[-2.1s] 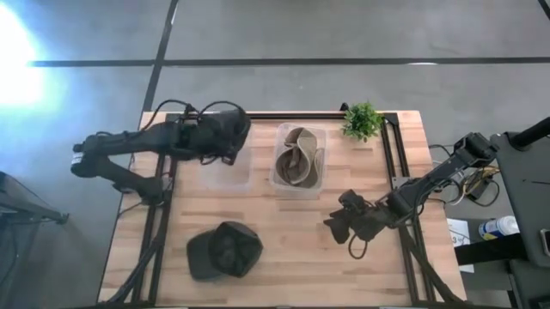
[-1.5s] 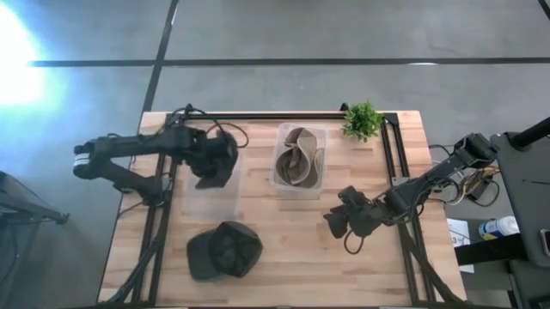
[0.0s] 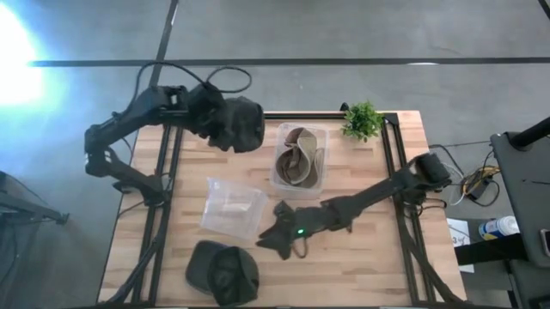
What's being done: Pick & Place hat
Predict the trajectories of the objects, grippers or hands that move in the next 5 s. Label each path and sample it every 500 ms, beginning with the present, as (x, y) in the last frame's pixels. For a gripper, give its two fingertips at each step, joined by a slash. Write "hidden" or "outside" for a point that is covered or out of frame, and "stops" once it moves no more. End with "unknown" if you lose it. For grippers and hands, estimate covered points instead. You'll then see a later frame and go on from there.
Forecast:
black baseball cap: (238, 124) (237, 137) (236, 150) (235, 162) (237, 166) (235, 183) (238, 192) (237, 192) (242, 179) (245, 168) (245, 168)
clear plastic bin: (234, 208) (233, 206) (233, 204) (232, 203) (230, 197) (235, 208) (232, 216) (230, 210) (241, 182) (246, 159) (246, 159)
robot's left gripper: (225, 133)/(225, 133) (225, 144)/(225, 144) (218, 147)/(218, 147) (218, 166)/(219, 166) (222, 176)/(222, 177) (222, 197)/(222, 198) (230, 208)/(230, 208) (227, 207)/(227, 208) (236, 180)/(237, 180) (233, 175)/(237, 180) (223, 174)/(228, 182)
robot's right gripper: (258, 243)/(260, 237) (232, 253)/(237, 249) (225, 256)/(232, 255) (242, 236)/(250, 235) (247, 220)/(255, 219) (264, 224)/(272, 222) (276, 233)/(284, 229) (294, 239)/(302, 235) (295, 233)/(303, 228) (295, 232)/(303, 227) (290, 235)/(296, 229)

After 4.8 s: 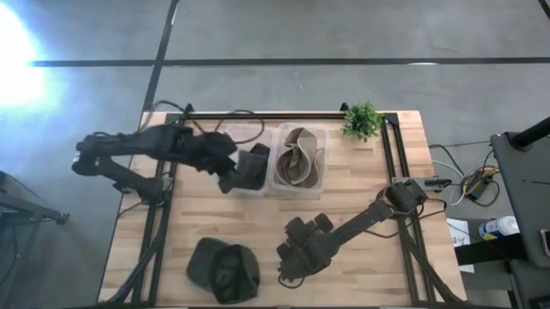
black baseball cap: (223, 270) (223, 270) (223, 270) (223, 270) (232, 268) (242, 265) (249, 205) (241, 135) (245, 128) (253, 134) (248, 137)
robot's left gripper: (235, 164)/(240, 172) (205, 225)/(205, 236) (209, 228)/(209, 240) (213, 236)/(211, 246) (212, 246)/(210, 253) (217, 249)/(217, 249) (222, 203)/(222, 203) (210, 150)/(210, 150) (216, 148)/(216, 148) (221, 151)/(221, 152) (212, 138)/(212, 138)
robot's right gripper: (294, 231)/(302, 226) (277, 239)/(283, 232) (275, 241)/(280, 233) (275, 242)/(281, 234) (275, 242)/(281, 235) (276, 243)/(282, 235) (296, 214)/(304, 208) (291, 185)/(300, 182) (265, 162)/(273, 158) (264, 161)/(271, 157) (301, 176)/(308, 168)

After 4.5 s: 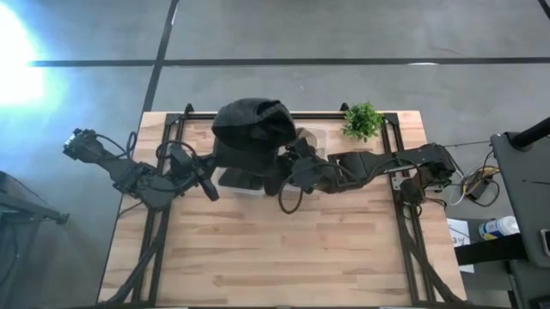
black baseball cap: (253, 134) (248, 137) (243, 141) (238, 144) (236, 154) stops
robot's left gripper: (221, 151)/(221, 152) (212, 138)/(212, 138) (225, 146)/(225, 146) (210, 135)/(210, 135) (221, 149)/(221, 149) (226, 154)/(224, 155) (225, 148)/(221, 152) (223, 140)/(222, 147) (221, 130)/(227, 140) (206, 152)/(204, 163) (175, 142)/(173, 152)
robot's right gripper: (264, 161)/(271, 157) (301, 176)/(308, 168) (288, 170)/(294, 159) (288, 160)/(294, 150) (285, 151)/(292, 142) (285, 158)/(291, 149) (285, 158)/(291, 149) (285, 157)/(291, 148) (272, 163)/(277, 154) (274, 183)/(273, 172) (326, 174)/(324, 164)

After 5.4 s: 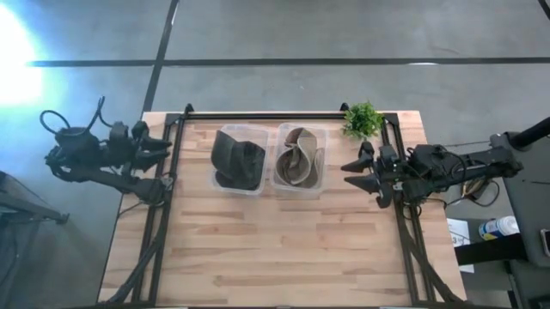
robot's left gripper: (179, 146)/(178, 154) (176, 145)/(175, 152) (179, 142)/(180, 148) (177, 142)/(179, 148) (190, 168)/(188, 177) stops
robot's right gripper: (344, 178)/(341, 169) (351, 182)/(347, 174) (351, 187)/(347, 180) (350, 186)/(347, 179) (347, 193)/(344, 184) (346, 192)/(343, 184) (348, 188)/(346, 180) (355, 196)/(352, 186) stops

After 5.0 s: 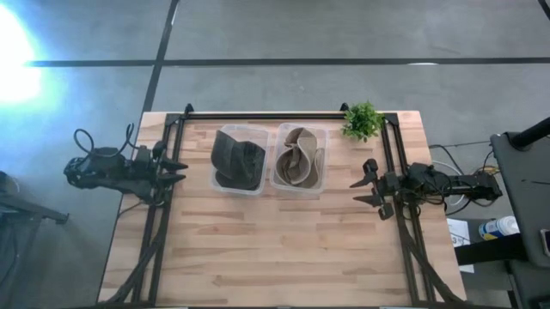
robot's left gripper: (191, 169)/(190, 177) (191, 166)/(190, 174) (191, 160)/(191, 168) (203, 169)/(203, 178) (213, 175)/(213, 184) (216, 178)/(216, 186) stops

